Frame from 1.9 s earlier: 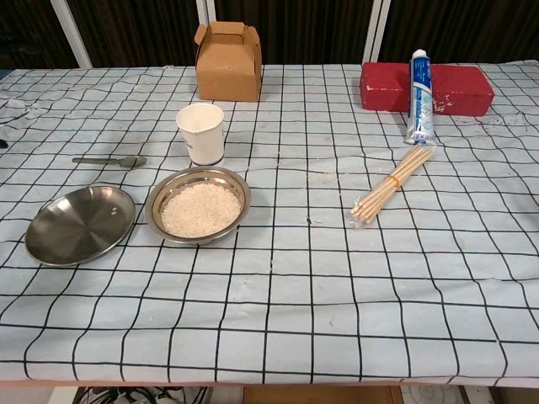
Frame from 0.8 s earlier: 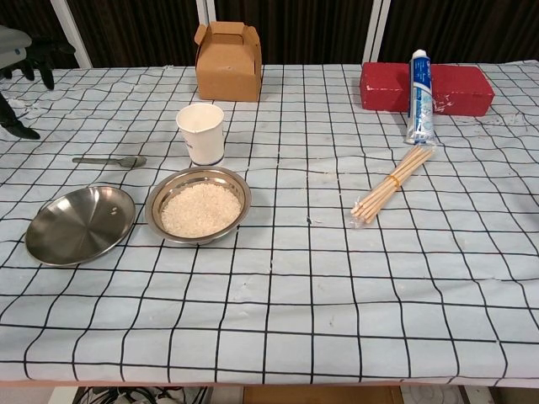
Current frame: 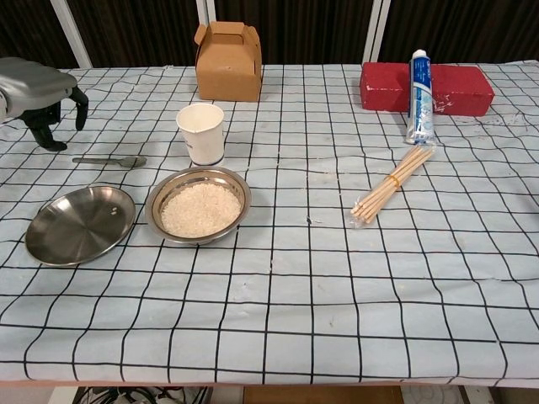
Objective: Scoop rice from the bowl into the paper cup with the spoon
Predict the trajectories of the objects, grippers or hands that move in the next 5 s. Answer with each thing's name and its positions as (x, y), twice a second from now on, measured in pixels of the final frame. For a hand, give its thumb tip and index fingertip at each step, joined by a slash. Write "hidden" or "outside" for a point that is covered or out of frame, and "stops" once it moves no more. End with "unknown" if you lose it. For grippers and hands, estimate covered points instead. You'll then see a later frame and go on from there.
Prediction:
gray plastic spoon: (112, 161) (112, 161) (112, 161) (112, 161) (112, 161) (113, 158) (126, 122) (152, 95) (196, 138) (201, 155) (195, 168)
five-fingered robot hand: (65, 147)/(79, 128) (73, 155)/(84, 140) (88, 163)/(97, 151) (91, 165)/(98, 155) (92, 163)/(98, 155) (94, 157)/(101, 150) (105, 115)/(113, 109) (129, 80)/(139, 74) (179, 110)/(193, 107) (189, 126)/(204, 123) (188, 142)/(203, 139)

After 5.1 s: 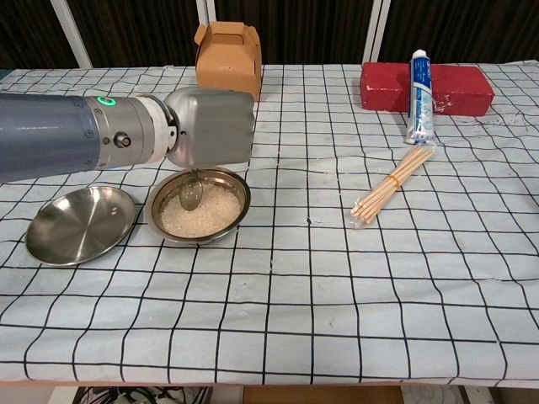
gray plastic spoon: (194, 171) (187, 165) (193, 175) (197, 189) (196, 193) (192, 192) (188, 189) (184, 183) (182, 177) (182, 175) (179, 171)
five-fingered robot hand: (188, 146)/(203, 142) (183, 140)/(198, 137) (189, 156)/(204, 152) (186, 174)/(201, 168) (180, 178)/(195, 170) (172, 178)/(186, 168) (166, 173)/(178, 164) (160, 166)/(170, 158) (157, 161)/(166, 153) (156, 161)/(164, 152) (153, 160)/(160, 151)

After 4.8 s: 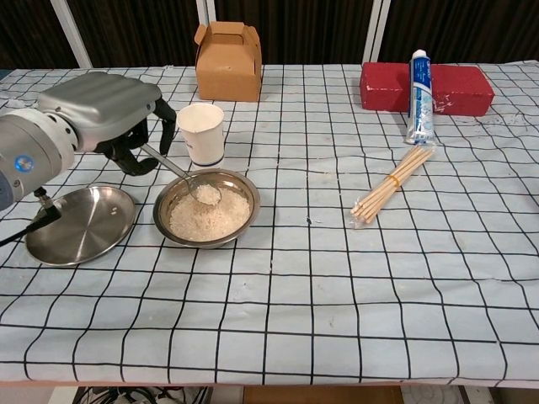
gray plastic spoon: (182, 173) (176, 167) (172, 161) (177, 134) (181, 97) (174, 85) (173, 89) (184, 91) (191, 75) (186, 70) (147, 81)
five-fingered robot hand: (155, 162)/(163, 153) (149, 157)/(156, 147) (145, 151)/(150, 141) (149, 125)/(154, 115) (153, 90)/(156, 80) (147, 77)/(151, 68) (147, 75)/(153, 66) (163, 69)/(173, 60) (177, 49)/(190, 43) (169, 43)/(184, 38) (121, 60)/(131, 53)

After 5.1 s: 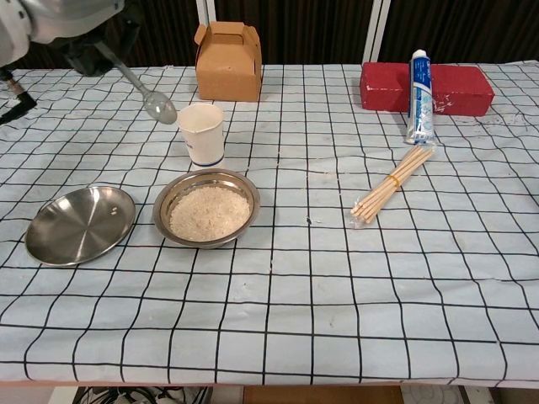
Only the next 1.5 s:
gray plastic spoon: (138, 84) (59, 187) (61, 226) (61, 226)
five-fingered robot hand: (109, 65)/(119, 56) (31, 180)/(41, 164) (22, 204)/(38, 168) (14, 109)/(33, 71)

